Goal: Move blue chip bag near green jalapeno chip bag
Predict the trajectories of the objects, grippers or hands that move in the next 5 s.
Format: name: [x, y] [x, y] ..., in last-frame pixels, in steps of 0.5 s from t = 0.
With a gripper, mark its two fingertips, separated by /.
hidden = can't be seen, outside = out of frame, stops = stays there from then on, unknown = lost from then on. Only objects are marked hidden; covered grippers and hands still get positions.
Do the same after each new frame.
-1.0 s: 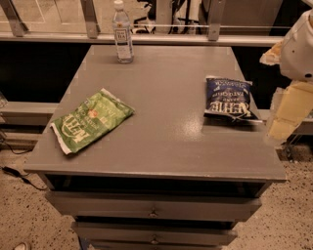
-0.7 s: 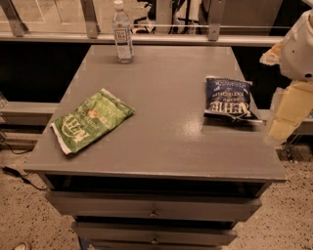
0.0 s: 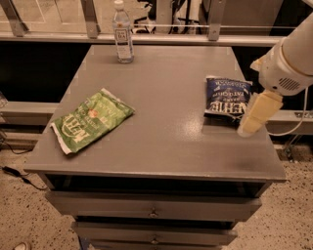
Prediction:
blue chip bag: [229, 99] [229, 99] [229, 99] [227, 98] [220, 95] [213, 92] [193, 90] [168, 89] [146, 96] [136, 103] [125, 110]
green jalapeno chip bag: [90, 121] [90, 121] [90, 121] [90, 121] [90, 121] [90, 121] [90, 121] [90, 121] [90, 121] [81, 118] [72, 116]
robot gripper: [242, 133]/[251, 66] [233, 128]/[247, 70] [225, 123]/[242, 74] [218, 116]/[235, 77] [213, 104]/[226, 77] [209, 92]/[216, 77] [192, 87]/[196, 76] [168, 85]/[171, 75] [148, 91]/[151, 81] [137, 102]/[139, 90] [126, 112]/[128, 100]

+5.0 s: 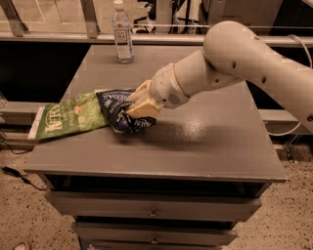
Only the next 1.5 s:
robot gripper: [126, 112]/[128, 100] [124, 127]/[126, 95] [140, 130]/[146, 76] [154, 125]/[163, 65]

